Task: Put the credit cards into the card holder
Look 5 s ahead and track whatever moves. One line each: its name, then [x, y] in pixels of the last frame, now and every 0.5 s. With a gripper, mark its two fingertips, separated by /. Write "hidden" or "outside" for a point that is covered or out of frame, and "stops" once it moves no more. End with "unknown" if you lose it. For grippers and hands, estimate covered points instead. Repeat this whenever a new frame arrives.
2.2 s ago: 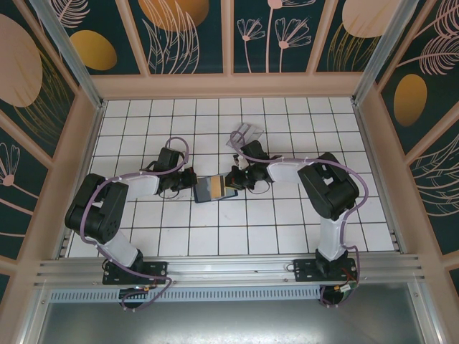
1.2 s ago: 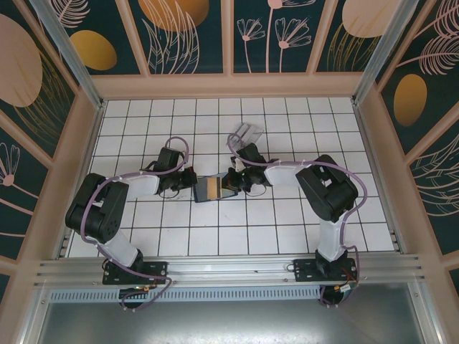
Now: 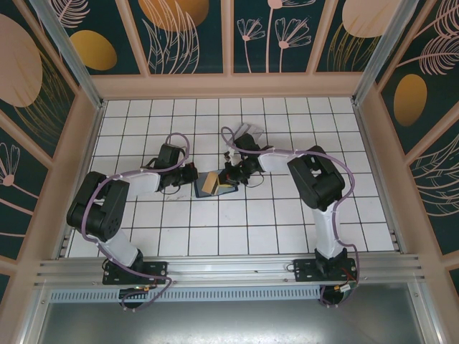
robot's left gripper: [196, 174]/[196, 174] [196, 174]/[197, 174] [197, 174]/[197, 174] [197, 173]/[198, 173] [197, 174]/[198, 173] [198, 175]/[199, 175] [199, 176]/[203, 175] [199, 175]/[209, 169] [175, 168]/[194, 159] [178, 167]/[196, 160] [178, 173]/[196, 166]
robot's right gripper: [219, 185]/[219, 185] [219, 183]/[225, 185] [221, 182]/[229, 184] [223, 181]/[226, 182] [221, 178]/[221, 178] [218, 181]/[218, 181] [216, 183]/[216, 183] [212, 184]/[214, 184] [218, 164]/[228, 165] [226, 178]/[239, 180] [224, 186]/[233, 187]

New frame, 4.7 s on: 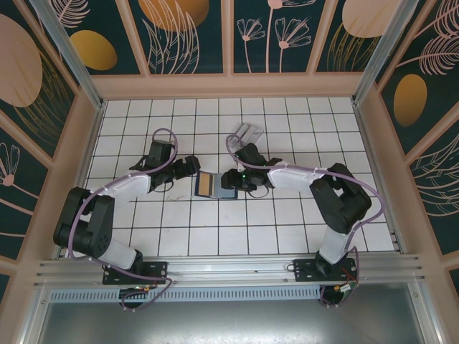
robot's left gripper: [178, 172]/[196, 165] [178, 173]/[196, 166] [179, 173]/[196, 166] [182, 175]/[195, 169] [182, 176]/[195, 171] [176, 172]/[191, 165] [171, 166]/[189, 157] [176, 154]/[195, 145] [222, 118]/[245, 120] [230, 125]/[251, 133] [231, 126]/[251, 135]
robot's right gripper: [224, 185]/[235, 186] [223, 186]/[231, 186] [224, 186]/[227, 186] [219, 184]/[226, 185] [215, 185]/[222, 188] [211, 180]/[217, 183] [199, 186]/[206, 188] [216, 163]/[231, 166] [282, 148]/[304, 160] [285, 158]/[302, 171] [284, 161]/[301, 173]

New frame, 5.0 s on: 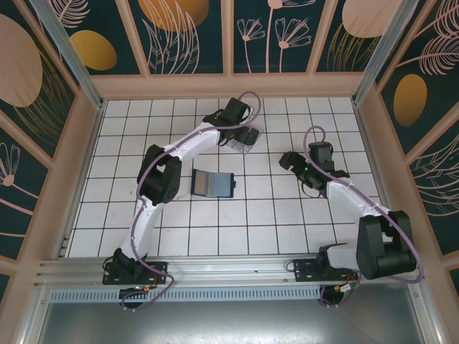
clear plastic card stand: [245, 138] [245, 138] [242, 137] [240, 136] [237, 135] stops
robot's left gripper: [231, 125]/[251, 135] [230, 129]/[250, 139] [223, 123]/[243, 133] [224, 124]/[244, 134] [223, 124]/[238, 131] [224, 123]/[238, 129] [223, 122]/[238, 129] [224, 120]/[238, 127] [231, 123]/[238, 127] [233, 124]/[237, 126] [233, 119]/[238, 121]

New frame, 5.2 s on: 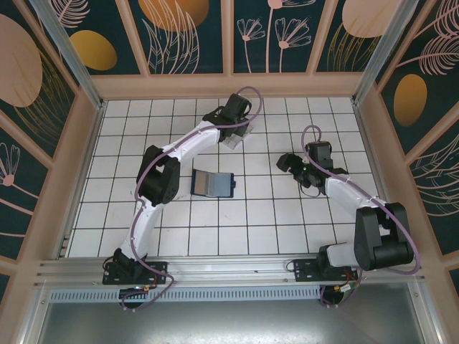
blue credit card: hidden hidden hidden hidden hidden hidden hidden hidden [244, 118] [252, 134] [256, 145]
robot's left gripper: [230, 117]/[241, 123] [229, 117]/[246, 125] [224, 120]/[239, 127] [223, 121]/[237, 128] [223, 121]/[233, 126] [228, 124]/[230, 125] [232, 125]/[232, 125] [232, 117]/[232, 117] [236, 109]/[237, 109] [248, 138]/[248, 137] [249, 141]/[249, 141]
robot's right gripper: [280, 163]/[295, 174] [279, 164]/[294, 175] [279, 165]/[293, 175] [278, 163]/[293, 173] [278, 163]/[293, 174] [278, 164]/[293, 175] [278, 163]/[292, 173] [277, 162]/[291, 173] [259, 153]/[273, 157] [263, 144]/[267, 148] [260, 152]/[262, 154]

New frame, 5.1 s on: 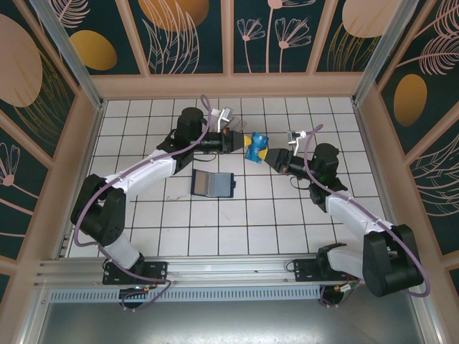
blue credit card: [257, 148] [245, 156] [226, 170] [218, 182] [217, 185] [215, 184] [215, 183] [215, 183] [214, 182] [214, 181] [217, 178]
robot's left gripper: [249, 141]/[250, 141] [223, 144]/[234, 140] [178, 175]/[196, 169] [187, 180]/[194, 178] [188, 180]/[194, 178] [189, 180]/[193, 178] [189, 179]/[192, 178] [189, 178]/[191, 178] [189, 179]/[194, 177] [189, 181]/[193, 179] [191, 181]/[191, 181]
robot's right gripper: [259, 153]/[261, 155] [249, 161]/[249, 162] [227, 178]/[228, 178] [220, 186]/[220, 186] [218, 188]/[218, 188] [217, 186]/[217, 186] [218, 186]/[218, 186] [213, 186]/[213, 186] [212, 185]/[212, 186] [214, 183]/[216, 184] [216, 181]/[221, 183]

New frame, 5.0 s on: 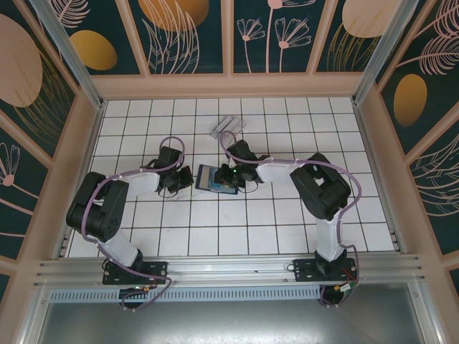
dark blue card holder: [217, 179] [222, 179] [226, 179] [228, 180] [226, 181] [224, 182] stops
robot's left gripper: [191, 181]/[191, 181] [194, 183]/[194, 183] [197, 183]/[198, 183] [198, 183]/[199, 183] [202, 182]/[202, 182] [202, 182]/[202, 182] [200, 186]/[202, 185] [198, 180]/[201, 179] [202, 183]/[204, 182] [202, 184]/[204, 183] [191, 175]/[199, 171]
robot's right gripper: [216, 181]/[221, 183] [211, 183]/[216, 184] [215, 182]/[220, 183] [222, 182]/[231, 182] [215, 186]/[221, 185] [214, 187]/[222, 186] [231, 181]/[240, 180] [235, 179]/[243, 180] [232, 185]/[239, 186] [231, 181]/[234, 182] [216, 179]/[221, 179]

